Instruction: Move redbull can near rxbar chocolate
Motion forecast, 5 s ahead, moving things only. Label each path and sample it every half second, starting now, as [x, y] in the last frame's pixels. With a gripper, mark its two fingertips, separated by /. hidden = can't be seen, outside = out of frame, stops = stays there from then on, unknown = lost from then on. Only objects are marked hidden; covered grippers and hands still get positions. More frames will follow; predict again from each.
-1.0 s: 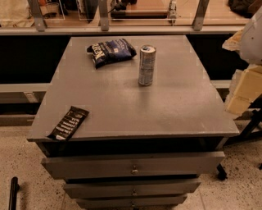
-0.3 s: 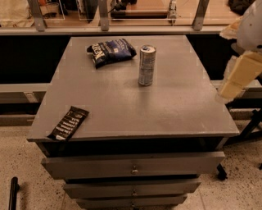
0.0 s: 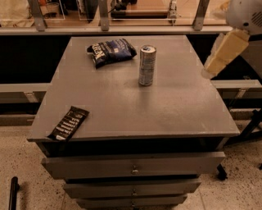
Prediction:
robot gripper: [206, 75]/[213, 13] [178, 54]/[189, 3] [165, 45]/[178, 0] [159, 48]/[172, 1] [150, 55]/[166, 10] [142, 63]/[161, 23] [138, 69]/[158, 34] [136, 67]/[151, 42] [139, 62]/[144, 52] [138, 62]/[143, 52] [136, 60]/[142, 50]

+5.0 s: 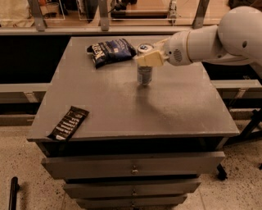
silver Red Bull can: [145, 64] [134, 55] [124, 55] [114, 60] [104, 65] [93, 72] [82, 79] [76, 83] [76, 81] [79, 82] [80, 82]
robot gripper: [136, 60]/[142, 50] [125, 50]/[132, 40] [115, 50]/[122, 40] [104, 56]/[111, 44] [94, 61]/[100, 49] [83, 69]/[90, 55] [73, 77]/[80, 62] [66, 81]/[73, 66] [68, 79]/[74, 64] [73, 84]/[80, 59] [84, 81]/[90, 51]

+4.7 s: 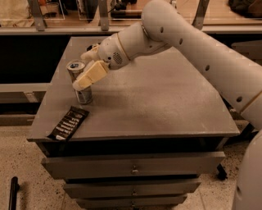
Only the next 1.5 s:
robot gripper: [75, 86]/[82, 57] [88, 78]/[94, 48] [101, 70]/[106, 38] [109, 65]/[113, 32]

